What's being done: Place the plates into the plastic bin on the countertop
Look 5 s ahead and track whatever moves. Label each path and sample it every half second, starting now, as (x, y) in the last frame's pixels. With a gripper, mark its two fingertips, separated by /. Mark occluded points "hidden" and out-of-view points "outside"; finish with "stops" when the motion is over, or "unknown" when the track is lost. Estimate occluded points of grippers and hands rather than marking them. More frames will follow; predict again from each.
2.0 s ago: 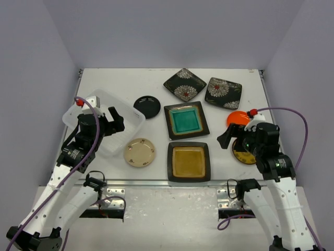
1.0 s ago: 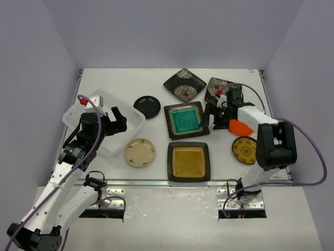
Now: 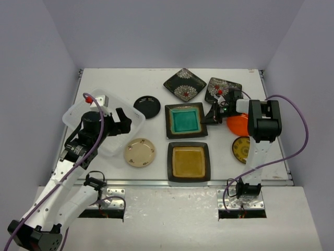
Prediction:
teal square plate: (186, 120) (187, 107) (180, 105) (163, 107) (110, 92) (100, 105) (103, 121) (106, 123) stops
mustard square plate: (189, 162) (189, 162) (189, 162) (189, 162) (189, 162) (189, 162) (189, 162) (189, 162) (189, 162) (187, 162) (183, 157)
robot's left gripper: (112, 121)/(130, 120) (130, 122)/(145, 123) (152, 112)/(161, 111) (158, 105)/(159, 105) (108, 95)/(108, 94) (88, 108)/(88, 107) (89, 123)/(91, 120) (86, 129)/(93, 112) (82, 117)/(91, 101) (105, 113)/(117, 106) (110, 118)/(122, 113)
robot's right gripper: (201, 122)/(201, 122) (204, 111)/(204, 111) (198, 109)/(198, 109) (193, 111)/(194, 113) (197, 108)/(204, 113) (199, 121)/(208, 124) (200, 123)/(209, 125) (204, 133)/(216, 136) (207, 140)/(222, 142) (201, 159)/(209, 162) (198, 159)/(198, 159)

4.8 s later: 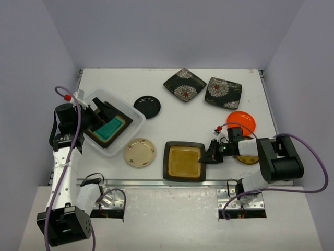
mustard square plate: (184, 162) (182, 149) (180, 141) (157, 117) (122, 107) (103, 117) (105, 124) stops
robot's left gripper: (107, 118)/(119, 112) (134, 125)/(147, 124) (161, 135)/(165, 135) (154, 123)/(155, 123) (92, 105)/(92, 105) (92, 122)/(92, 122) (87, 130)/(95, 115) (80, 130)/(91, 115) (88, 119)/(101, 107) (99, 120)/(116, 115) (100, 120)/(116, 115)
robot's right gripper: (200, 162)/(200, 162) (198, 152)/(198, 152) (197, 141)/(197, 141) (199, 134)/(201, 137) (202, 136)/(209, 140) (203, 139)/(210, 142) (203, 139)/(211, 143) (206, 139)/(216, 144) (210, 130)/(220, 140) (195, 114)/(204, 126) (189, 98)/(194, 107)

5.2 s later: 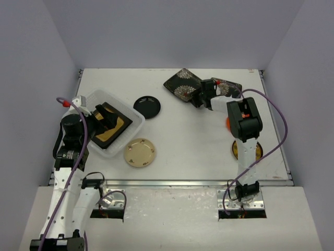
black floral square plate: (185, 85) (181, 85) (176, 79) (168, 87) (167, 92) (156, 98) (109, 100) (101, 118) (104, 123) stops
robot's left gripper: (100, 119)/(117, 115) (102, 119)/(118, 115) (117, 117)/(131, 114) (144, 100)/(153, 99) (152, 97)/(152, 97) (143, 103)/(143, 102) (91, 111)/(92, 111) (93, 127)/(94, 127) (88, 134)/(97, 118) (96, 124)/(109, 113) (102, 120)/(119, 114)
robot's right gripper: (188, 95)/(191, 100) (186, 97)/(186, 97) (190, 88)/(190, 88) (187, 98)/(187, 98) (188, 101)/(188, 101) (185, 99)/(189, 105) (188, 107)/(194, 112) (191, 113)/(198, 117) (194, 115)/(205, 120) (206, 112)/(217, 124) (203, 107)/(208, 122)

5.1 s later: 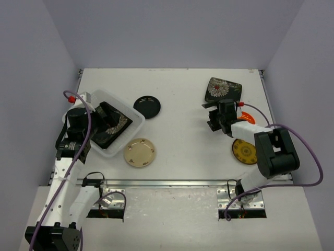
black floral square plate: (223, 94) (223, 94) (223, 93) (222, 92) (205, 94) (180, 101) (170, 107) (152, 110) (99, 104) (99, 124) (102, 123)
robot's left gripper: (102, 120)/(119, 115) (107, 121)/(124, 118) (109, 121)/(126, 118) (109, 121)/(126, 118) (110, 121)/(127, 118) (130, 102)/(143, 101) (152, 109)/(154, 109) (142, 110)/(143, 110) (86, 114)/(87, 114) (92, 133)/(92, 132) (88, 134)/(95, 118)
robot's right gripper: (204, 105)/(208, 121) (208, 101)/(208, 117) (215, 98)/(212, 110) (214, 102)/(214, 102) (206, 103)/(206, 103) (194, 109)/(194, 109) (185, 120)/(185, 120) (182, 116)/(188, 120) (192, 116)/(200, 121) (192, 120)/(202, 124) (189, 125)/(199, 129)

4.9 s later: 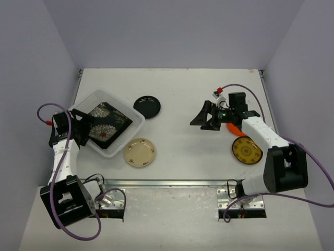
beige round plate: (140, 153) (140, 153) (140, 153) (141, 153) (158, 147) (151, 138) (111, 123) (102, 122) stops
black round plate: (147, 107) (147, 107) (147, 107) (147, 107) (147, 107) (147, 107) (147, 107) (147, 107) (144, 107) (169, 125) (170, 129)
robot's left gripper: (88, 135)/(95, 119) (87, 132)/(96, 116) (78, 129)/(89, 114) (98, 118)/(113, 110) (140, 136)/(153, 137) (154, 132)/(154, 132) (91, 116)/(91, 115) (89, 134)/(98, 118) (93, 127)/(106, 116) (130, 125)/(144, 122) (151, 122)/(155, 121)
robot's right gripper: (191, 124)/(200, 128) (169, 146)/(181, 147) (150, 149)/(162, 149) (153, 151)/(153, 151) (182, 142)/(182, 142) (178, 138)/(185, 140) (182, 141)/(193, 145) (169, 120)/(179, 126) (157, 108)/(157, 108) (182, 125)/(182, 125) (185, 128)/(185, 128)

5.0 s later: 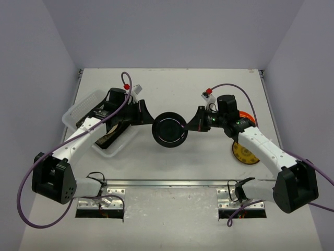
black round plate: (170, 130) (169, 127) (172, 129) (168, 121) (107, 109) (102, 118) (103, 120) stops
orange round plate: (241, 123) (241, 123) (241, 123) (241, 123) (241, 123) (241, 123) (241, 123) (239, 122) (228, 117) (218, 112) (210, 115)
robot's left gripper: (152, 122)/(155, 122) (145, 120)/(158, 119) (142, 112)/(156, 108) (157, 117)/(157, 117) (91, 110)/(91, 110) (88, 129)/(94, 113) (107, 121)/(121, 113) (126, 126)/(140, 126) (127, 127)/(141, 127) (128, 127)/(142, 128) (134, 128)/(146, 127)
robot's right gripper: (184, 128)/(184, 128) (182, 126)/(182, 126) (186, 127)/(186, 127) (182, 119)/(182, 119) (193, 124)/(205, 128) (202, 129)/(216, 134) (234, 123)/(249, 133) (243, 118)/(256, 128) (242, 119)/(247, 122) (229, 116)/(229, 116) (215, 129)/(215, 129)

